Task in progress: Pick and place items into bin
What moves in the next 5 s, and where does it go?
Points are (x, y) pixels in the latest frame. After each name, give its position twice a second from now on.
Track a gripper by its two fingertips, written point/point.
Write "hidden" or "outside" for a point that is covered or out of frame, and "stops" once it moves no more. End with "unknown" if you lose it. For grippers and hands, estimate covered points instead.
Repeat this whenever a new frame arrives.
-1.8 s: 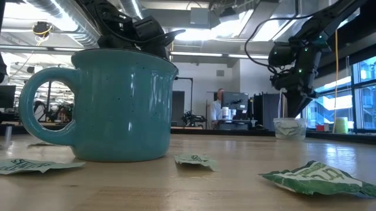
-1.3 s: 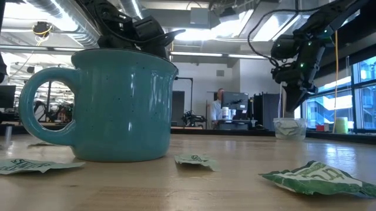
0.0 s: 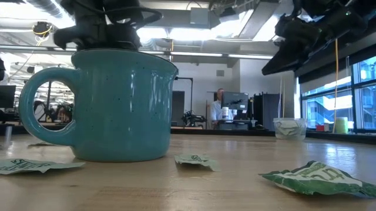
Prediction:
robot's left gripper: (112, 97)/(107, 95) (93, 96)/(87, 94) (68, 130)/(61, 131) (58, 137)/(53, 138) (69, 125)/(63, 125) (68, 134)/(63, 135) (60, 142)/(58, 142) (58, 143)/(58, 143) (63, 134)/(63, 134) (91, 117)/(91, 117) (168, 63)/(168, 63)
robot's right gripper: (262, 72)/(263, 74) (262, 72)/(262, 74) (260, 67)/(260, 70) (260, 67)/(260, 70) (260, 67)/(260, 70) (260, 68)/(260, 70) (260, 68)/(260, 71) (261, 69)/(261, 72) (261, 69)/(261, 72) (259, 66)/(259, 68) (249, 48)/(249, 51)

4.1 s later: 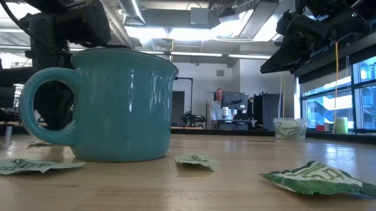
pale green sweetener packet: hidden hidden hidden (195, 46) (199, 52) (198, 52) (197, 52) (197, 53) (250, 72) (282, 95) (283, 114)
robot's left gripper: (63, 134)/(63, 134) (106, 108)/(106, 108) (174, 54)/(174, 54) (196, 56)/(196, 56) (199, 58)/(199, 58) (196, 58)/(196, 58) (195, 58)/(195, 58) (195, 60)/(196, 61) (176, 76)/(175, 78) (147, 85)/(144, 84) (133, 93)/(130, 92)
robot's right gripper: (261, 69)/(261, 72) (257, 62)/(257, 65) (245, 48)/(245, 52) (224, 40)/(225, 43) (222, 30)/(221, 40) (198, 40)/(201, 47) (193, 44)/(196, 49) (194, 46)/(194, 47) (241, 59)/(241, 59) (281, 94)/(281, 94) (281, 114)/(281, 114)

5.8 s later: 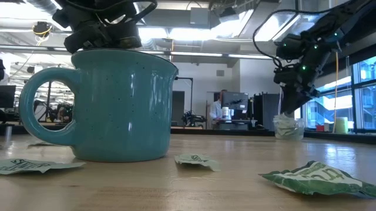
pale green sweetener packet: (46, 144) (46, 144) (46, 144) (46, 143) (46, 142) hidden (194, 50) (197, 43) (200, 40) (216, 45) (269, 76)
robot's left gripper: (130, 95)/(127, 93) (88, 100)/(82, 99) (74, 138)/(64, 139) (64, 146)/(59, 147) (62, 134)/(61, 134) (157, 62)/(157, 62) (193, 45)/(193, 45) (197, 35)/(197, 35) (199, 33)/(199, 33) (189, 41)/(192, 43) (160, 69)/(159, 68)
robot's right gripper: (282, 112)/(288, 114) (274, 100)/(280, 103) (261, 93)/(266, 96) (261, 93)/(265, 96) (260, 91)/(264, 95) (234, 59)/(234, 65) (213, 36)/(214, 41) (201, 44)/(203, 50) (201, 43)/(201, 45) (209, 46)/(209, 46) (280, 84)/(280, 84)

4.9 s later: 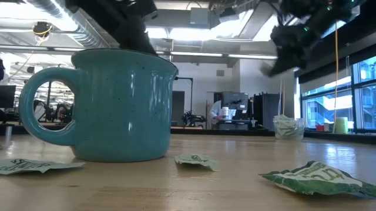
pale green sweetener packet: (267, 69) (280, 101) (285, 116) (288, 118) stops
robot's left gripper: (164, 66)/(165, 66) (152, 75)/(152, 74) (145, 80)/(144, 78) (145, 80)/(144, 78) (143, 81)/(142, 79) (94, 93)/(90, 90) (21, 107)/(3, 104) (5, 136)/outside outside outside (65, 92)/(65, 92)
robot's right gripper: (267, 75)/(267, 75) (286, 104)/(286, 104) (292, 120)/(292, 120) (294, 120)/(296, 120) (285, 105)/(290, 106) (279, 94)/(283, 96) (273, 92)/(277, 94) (271, 91)/(275, 93) (271, 91)/(275, 93) (271, 91)/(275, 93) (268, 89)/(271, 91)

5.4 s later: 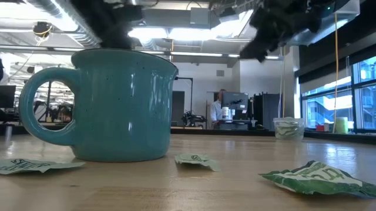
pale green sweetener packet: hidden hidden (208, 37) (209, 31) (210, 30) (209, 31) (235, 56) (261, 80) (281, 104) (286, 116) (287, 119)
robot's left gripper: (138, 72)/(138, 72) (193, 48)/(193, 48) (201, 35)/(201, 35) (202, 29)/(202, 29) (202, 31)/(202, 31) (202, 31)/(202, 31) (192, 37)/(194, 37) (164, 72)/(165, 72) (158, 79)/(158, 78) (157, 79)/(157, 78) (155, 81)/(155, 80)
robot's right gripper: (241, 56)/(239, 60) (224, 43)/(222, 46) (219, 33)/(218, 36) (218, 32)/(217, 35) (218, 31)/(218, 32) (217, 30)/(217, 30) (220, 35)/(220, 35) (266, 72)/(266, 72) (287, 98)/(287, 98) (291, 110)/(291, 110) (292, 112)/(294, 112)

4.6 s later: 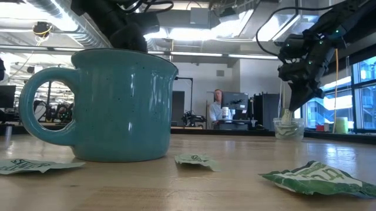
robot's left gripper: (157, 79)/(157, 79) (155, 81)/(155, 80) (140, 74)/(137, 73) (106, 58)/(100, 55) outside outside (6, 91)/outside outside (57, 84)/(57, 84) (39, 142)/(38, 143) outside
robot's right gripper: (290, 110)/(291, 111) (293, 112)/(295, 113) (275, 94)/(278, 95) (255, 78)/(256, 80) (250, 75)/(251, 78) (254, 80)/(256, 82) (254, 80)/(256, 82) (254, 79)/(256, 82) (254, 79)/(256, 82) stops

